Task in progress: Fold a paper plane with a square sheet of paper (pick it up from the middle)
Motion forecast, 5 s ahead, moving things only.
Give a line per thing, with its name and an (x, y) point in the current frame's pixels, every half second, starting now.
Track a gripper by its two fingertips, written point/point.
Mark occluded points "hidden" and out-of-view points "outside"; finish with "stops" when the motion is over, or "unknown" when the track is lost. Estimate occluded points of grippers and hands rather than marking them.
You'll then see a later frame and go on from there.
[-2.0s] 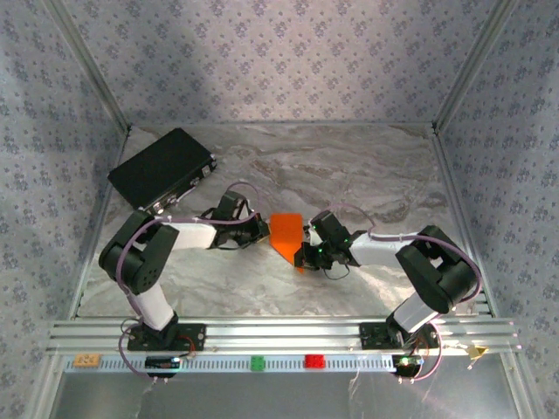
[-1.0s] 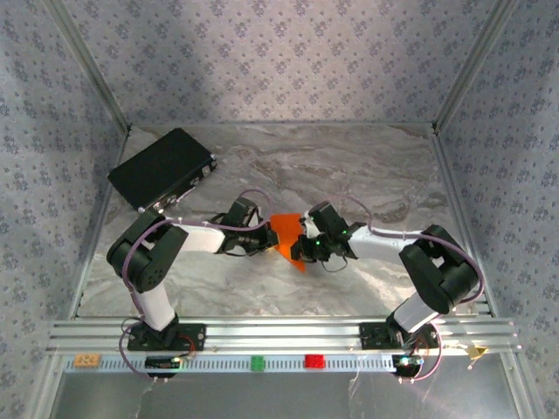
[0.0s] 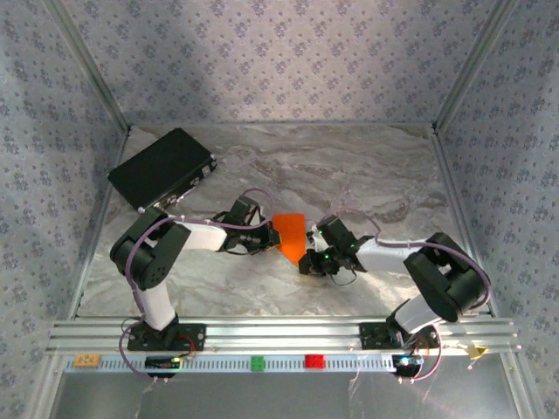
robot's left gripper: (280, 243)/(280, 243) (281, 245)/(281, 245) (277, 246)/(282, 244) (267, 243)/(278, 238) (270, 246)/(280, 240) (275, 245)/(282, 240) (279, 239)/(283, 236) (283, 236)/(285, 234) stops
robot's right gripper: (299, 271)/(300, 271) (308, 263)/(311, 263) (306, 250)/(313, 252) (304, 250)/(309, 252) (305, 250)/(309, 251) (306, 250)/(309, 251) (306, 248)/(311, 249) (309, 244)/(315, 246) (310, 239)/(322, 242) (299, 250)/(316, 244) (292, 263)/(302, 253)

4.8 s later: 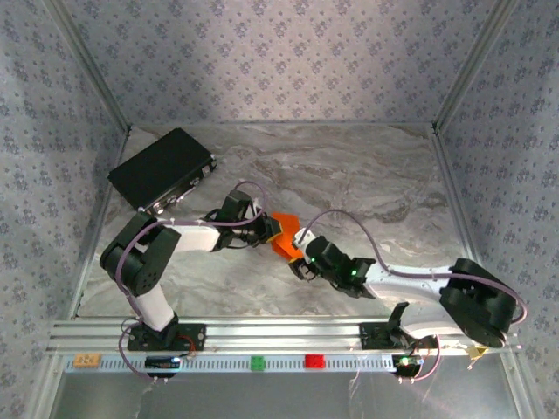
robot's left gripper: (280, 233)/(282, 231) (281, 232)/(282, 231) (281, 232)/(282, 231) (281, 232)/(282, 232) (282, 233)/(283, 232) (281, 233)/(283, 231) (279, 235)/(283, 232) (280, 233)/(282, 232) (281, 232)/(282, 231) (280, 233)/(283, 230) (264, 228)/(278, 218)

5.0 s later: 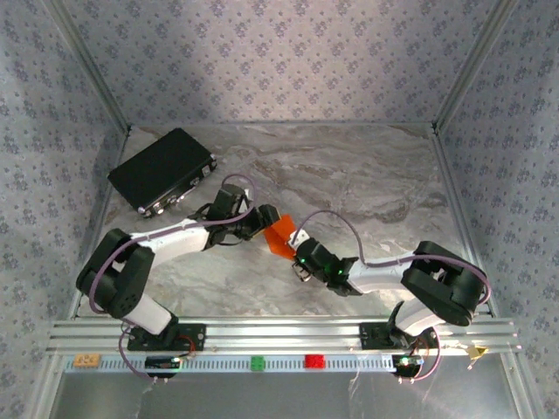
robot's left gripper: (264, 228)/(278, 218) (260, 229)/(274, 219) (260, 230)/(274, 220) (267, 226)/(270, 224) (286, 232)/(287, 231) (290, 232)/(291, 231) stops

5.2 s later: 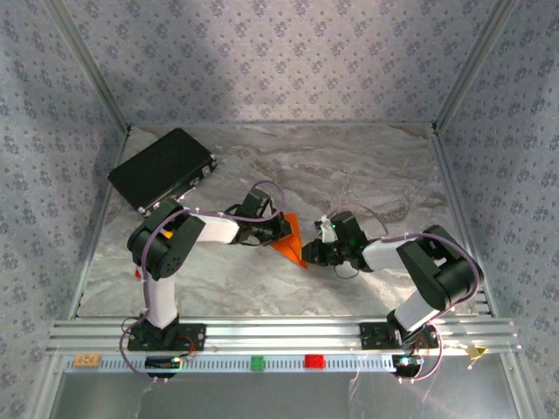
robot's right gripper: (299, 256)/(301, 256) (299, 257)/(301, 258) (301, 260)/(303, 261) (303, 263)/(304, 263) (304, 264)/(305, 264) (306, 266)/(306, 266) (305, 255)/(305, 255) (286, 254)/(286, 254) (290, 252)/(290, 252) (296, 257)/(296, 257) (303, 265)/(303, 265)

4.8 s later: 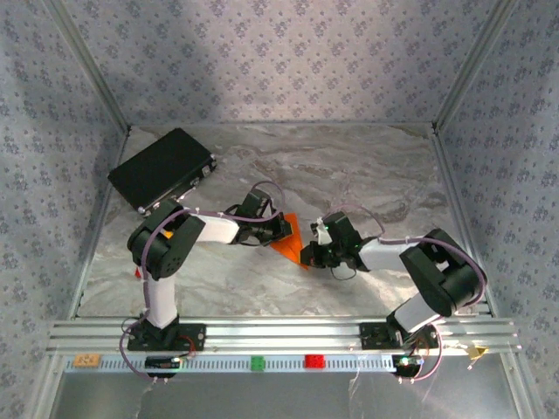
robot's right gripper: (299, 260)/(299, 260) (308, 270)/(308, 270) (294, 247)/(294, 247) (290, 246)/(291, 246) (295, 246)/(295, 246) (295, 246)/(296, 246) (297, 243)/(297, 243) (292, 250)/(293, 250) (297, 252)/(298, 252) (296, 251)/(296, 251) (305, 261)/(306, 262)

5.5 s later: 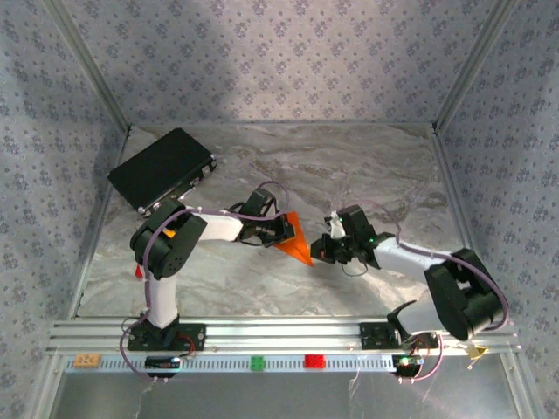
robot's left gripper: (293, 237)/(293, 237) (293, 237)/(293, 237) (292, 233)/(292, 233) (296, 240)/(296, 240) (285, 226)/(285, 226) (273, 214)/(273, 214) (270, 203)/(270, 203) (294, 229)/(294, 229) stops
robot's right gripper: (309, 254)/(309, 254) (298, 250)/(298, 250) (298, 249)/(299, 250) (299, 249)/(299, 250) (299, 250)/(299, 250) (299, 250)/(299, 250) (299, 250)/(300, 250) (300, 250)/(301, 250) (298, 245)/(298, 245) stops

